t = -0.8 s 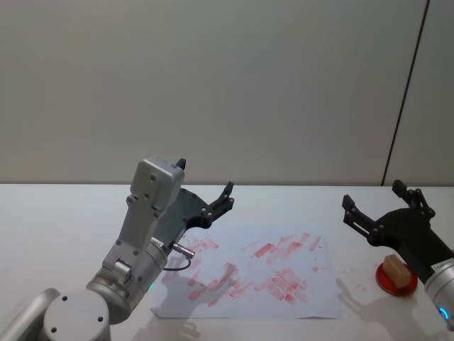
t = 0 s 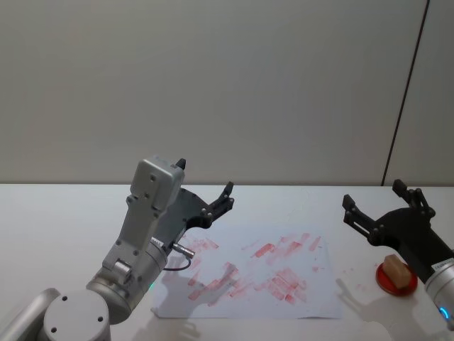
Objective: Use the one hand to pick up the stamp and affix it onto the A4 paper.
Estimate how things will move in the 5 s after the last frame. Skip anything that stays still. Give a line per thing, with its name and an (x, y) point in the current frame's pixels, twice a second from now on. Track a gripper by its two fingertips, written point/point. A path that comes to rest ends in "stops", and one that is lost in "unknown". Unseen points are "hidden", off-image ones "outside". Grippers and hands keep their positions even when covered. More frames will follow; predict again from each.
wooden block stamp: (397, 271) (397, 271) (397, 271) (397, 271) (397, 271) (397, 271) (397, 271) (396, 271) (395, 272) (391, 266) (377, 238)
robot's right gripper: (348, 198)/(395, 183) (348, 198)/(395, 183) (374, 204)/(422, 191) (402, 240)/(450, 228) (401, 253)/(446, 239) (387, 263)/(429, 248) (377, 267)/(418, 250) (369, 266)/(405, 249) (375, 262)/(392, 253) (379, 260)/(388, 255) (370, 236)/(379, 232)

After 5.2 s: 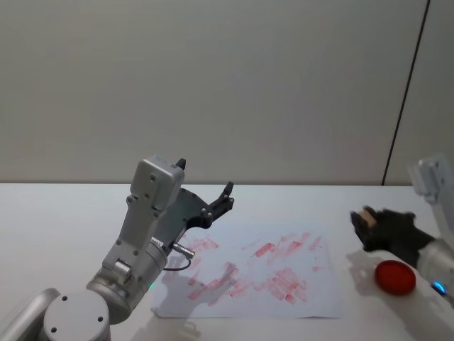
wooden block stamp: (372, 227) (323, 213) (321, 237) (318, 261) (315, 276) (314, 269) (349, 244) (387, 248) (400, 252) (402, 260) (403, 270)
robot's right gripper: (354, 213)/(363, 209) (308, 200)/(316, 196) (300, 231)/(307, 226) (305, 262)/(312, 256) (301, 270)/(308, 264) (301, 259)/(308, 254) (336, 234)/(343, 229) (376, 238)/(384, 233) (384, 240)/(393, 236) (392, 248)/(400, 244) (391, 253)/(409, 243)

